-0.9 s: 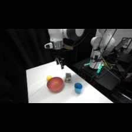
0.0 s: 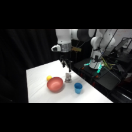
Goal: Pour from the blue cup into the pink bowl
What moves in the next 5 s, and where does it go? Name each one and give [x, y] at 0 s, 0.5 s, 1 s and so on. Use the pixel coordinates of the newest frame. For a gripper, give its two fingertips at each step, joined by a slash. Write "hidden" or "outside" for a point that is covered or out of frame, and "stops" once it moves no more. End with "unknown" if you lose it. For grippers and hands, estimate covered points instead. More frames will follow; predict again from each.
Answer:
blue cup: [78, 88] [78, 88] [78, 88] [78, 88] [78, 88] [78, 88] [78, 88] [77, 88] [72, 82] [66, 76] [63, 73]
gripper: [64, 67]/[70, 71] [71, 72]/[80, 77] [78, 77]/[89, 83] [79, 81]/[89, 87] [80, 84]/[89, 90] [80, 86]/[89, 92] [80, 89]/[84, 92] [80, 90]/[80, 91] [76, 84]/[76, 84] [68, 76]/[69, 76] [66, 73]/[67, 73]

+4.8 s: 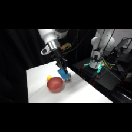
blue cup: [63, 74] [62, 72] [61, 70] [60, 68] [62, 72] [66, 78] [69, 81] [70, 80] [72, 84] [72, 85] [71, 85]
gripper: [66, 73]/[67, 73] [67, 71]/[67, 71] [64, 64]/[64, 64] [62, 65]/[62, 64] [63, 68]/[63, 68] [69, 77]/[70, 77] [71, 82]/[71, 82] [73, 81]/[73, 82] [75, 86]/[75, 86] [73, 88]/[74, 88] [72, 87]/[73, 88]

